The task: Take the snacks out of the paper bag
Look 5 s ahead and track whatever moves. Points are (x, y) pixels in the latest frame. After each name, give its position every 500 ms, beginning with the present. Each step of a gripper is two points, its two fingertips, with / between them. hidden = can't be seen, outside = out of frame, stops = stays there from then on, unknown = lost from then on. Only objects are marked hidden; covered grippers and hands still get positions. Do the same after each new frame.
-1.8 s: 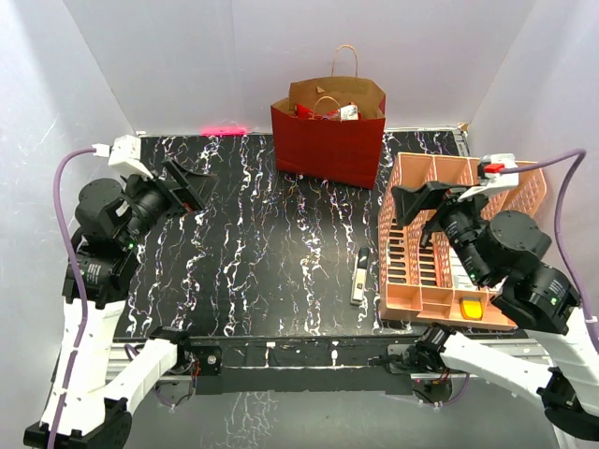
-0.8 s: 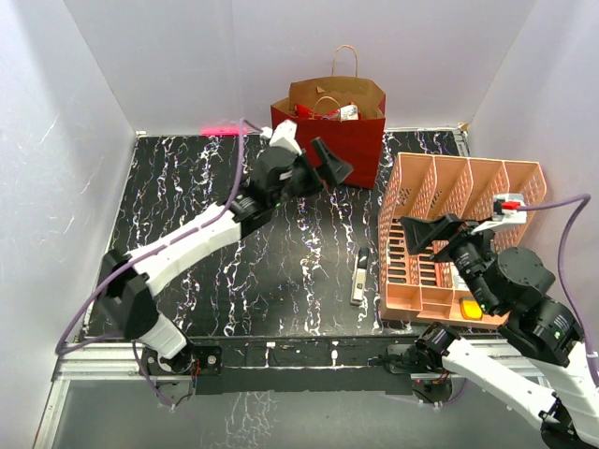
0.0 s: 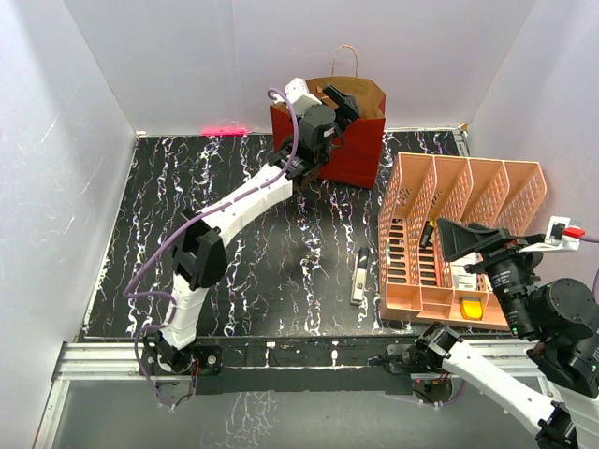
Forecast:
red paper bag: (329, 131) (329, 131) (331, 132) (314, 144) (251, 190) (191, 241) (187, 243) (187, 244) (200, 237) (224, 223) (252, 222)
large red snack packet: hidden hidden (328, 122) (310, 135) (251, 186) (192, 237) (187, 239) (187, 239) (203, 232) (232, 219) (262, 217)
robot's left gripper: (329, 112)/(350, 97) (327, 103)/(333, 97) (319, 95)/(319, 95) (271, 112)/(271, 112) (195, 178)/(195, 178) (158, 231)/(158, 231) (156, 246)/(161, 240) (158, 247)/(164, 239) (153, 246)/(160, 238) (157, 248)/(178, 224) (181, 208)/(214, 190)
robot's right gripper: (441, 218)/(470, 223) (442, 222)/(469, 224) (413, 225)/(442, 225) (398, 226)/(429, 225) (356, 228)/(386, 223) (292, 219)/(315, 207) (219, 190)/(244, 169) (182, 181)/(201, 159) (182, 163)/(183, 163) (252, 171)/(253, 170) (295, 193)/(296, 193)

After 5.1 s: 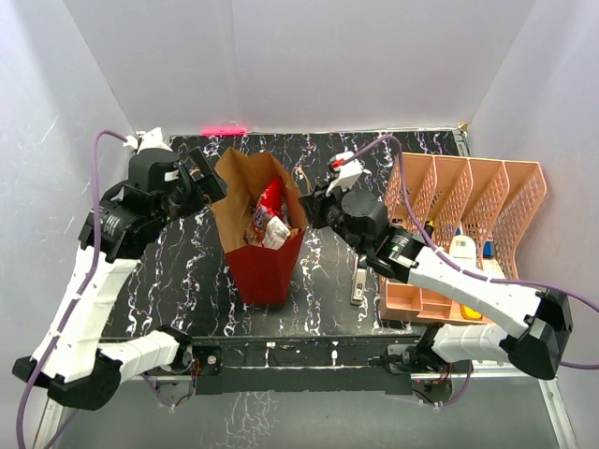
red paper bag: (259, 223) (268, 227) (276, 227) (277, 227) (255, 224) (214, 218) (210, 250) (213, 261) stops
large red snack packet: (270, 218) (279, 222) (285, 223) (286, 224) (264, 221) (224, 222) (217, 249) (218, 257) stops
robot's left gripper: (190, 200)/(223, 184) (191, 192)/(220, 181) (213, 191)/(217, 190) (215, 189)/(215, 189) (203, 176)/(203, 176) (171, 148)/(171, 148) (190, 179)/(190, 179) (201, 191)/(201, 191) (197, 195)/(197, 195) stops
robot's right gripper: (301, 195)/(302, 195) (310, 198)/(311, 197) (309, 198)/(311, 197) (296, 180)/(313, 177) (297, 187)/(298, 187) (242, 222)/(242, 222) (238, 277)/(241, 276) (272, 286)/(289, 267) (244, 301)/(239, 260) (240, 271)/(229, 244) (233, 275)/(218, 255)

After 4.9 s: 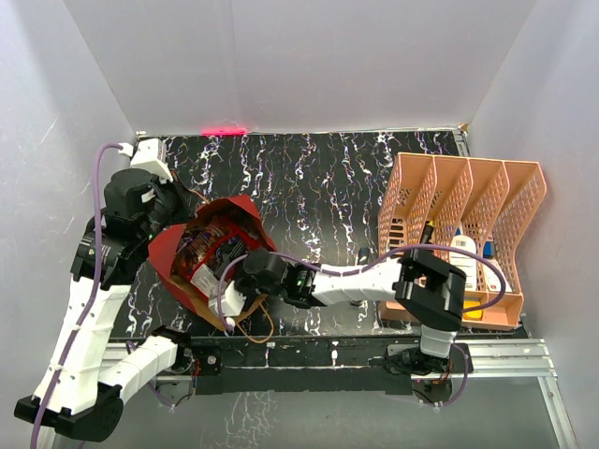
red paper bag: (212, 262) (212, 260) (212, 258) (213, 260) (212, 260) (210, 253) (208, 241) (202, 246) stops
large red snack packet: (216, 257) (219, 257) (221, 257) (219, 262) (227, 265) (267, 255) (309, 225) (318, 214) (340, 210) (332, 219) (327, 223)
small silver sachet: hidden hidden hidden hidden hidden (217, 268) (215, 252) (208, 256) stops
yellow candy packet: hidden hidden hidden hidden hidden (193, 262) (194, 248) (189, 249) stops
brown candy packet: hidden hidden (183, 249) hidden (175, 259) (182, 250) (188, 229) stops
robot's left gripper: (196, 196)/(196, 196) (199, 196)/(199, 196) (199, 196)/(199, 196) (199, 195)/(199, 195) (195, 195)/(195, 195) (191, 195)/(191, 195) (190, 198)/(190, 198) (182, 200)/(182, 200) (177, 202)/(177, 202) (179, 200)/(179, 200) (186, 201)/(186, 201)
robot's right gripper: (233, 271)/(218, 250) (222, 284)/(206, 269) (208, 280)/(204, 276) (207, 267)/(207, 267) (213, 248)/(213, 247) (265, 223)/(265, 222) (318, 180)/(319, 179) (320, 177)/(321, 176) (343, 167)/(343, 166) (279, 201)/(297, 191) (308, 182)/(334, 171)

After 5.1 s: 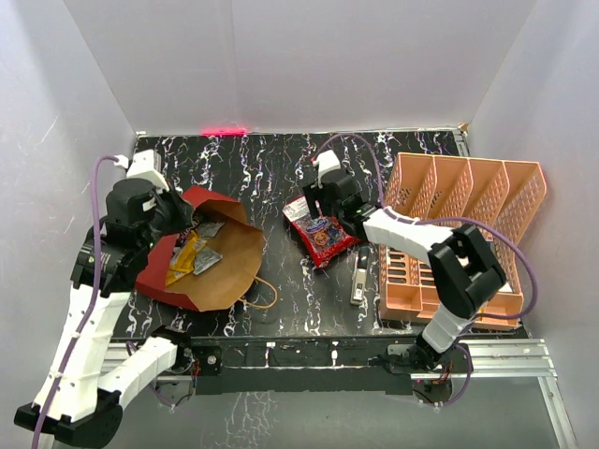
red paper bag: (201, 251) (205, 262) (204, 264) (201, 264) (197, 263) stops
small silver sachet: (206, 260) (206, 267) (205, 268) (205, 268) hidden hidden (206, 267) (216, 282) (270, 269) (323, 216) hidden
yellow candy packet: (187, 253) (191, 260) hidden hidden hidden hidden hidden (199, 254) stops
robot's left gripper: (192, 206)/(192, 206) (198, 232)/(198, 232) (200, 250)/(200, 250) (198, 246)/(198, 246) (198, 244)/(198, 244) stops
robot's right gripper: (312, 200)/(334, 191) (303, 207)/(324, 197) (270, 289)/(273, 263) (228, 301)/(226, 278) (201, 290)/(199, 271) (200, 277)/(200, 271) (200, 276)/(200, 276) (216, 283)/(216, 282) (277, 275)/(277, 275) (330, 206)/(330, 205) (328, 210)/(328, 210)

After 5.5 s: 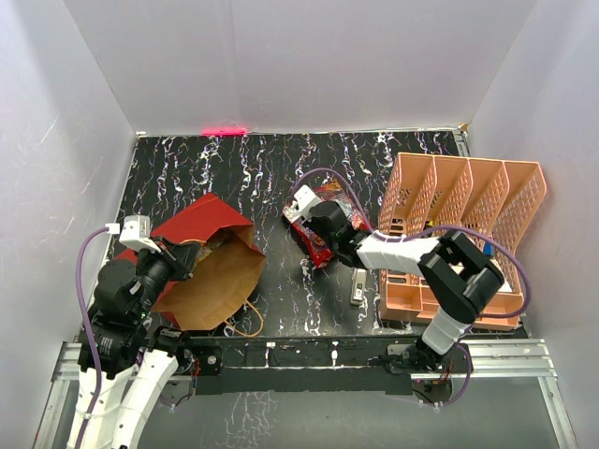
second yellow candy packet: hidden hidden hidden hidden hidden hidden (189, 296) (190, 290) (190, 283) (184, 281) (182, 281)
robot's right gripper: (320, 216)/(324, 212) (305, 233)/(319, 217) (246, 306)/(246, 280) (194, 295)/(188, 270) (185, 277)/(178, 258) (183, 266)/(182, 263) (202, 269)/(201, 266) (207, 266)/(207, 263) (212, 266)/(215, 256) (216, 265)/(220, 243) (214, 250)/(215, 240)

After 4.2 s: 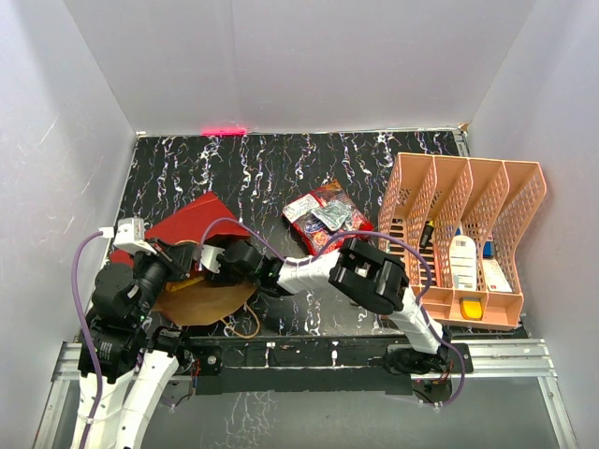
yellow candy packet: hidden hidden hidden hidden hidden hidden (205, 276) (239, 271) (295, 237) (326, 190) (320, 214)
robot's right gripper: (213, 267)/(218, 251) (219, 258)/(221, 236) (212, 249)/(212, 248) (222, 256)/(222, 255) (219, 286)/(221, 278) (212, 286)/(214, 266) (220, 276)/(220, 276) (243, 289)/(243, 288) (315, 234)/(316, 234) (332, 201)/(332, 201) (323, 215)/(334, 209)

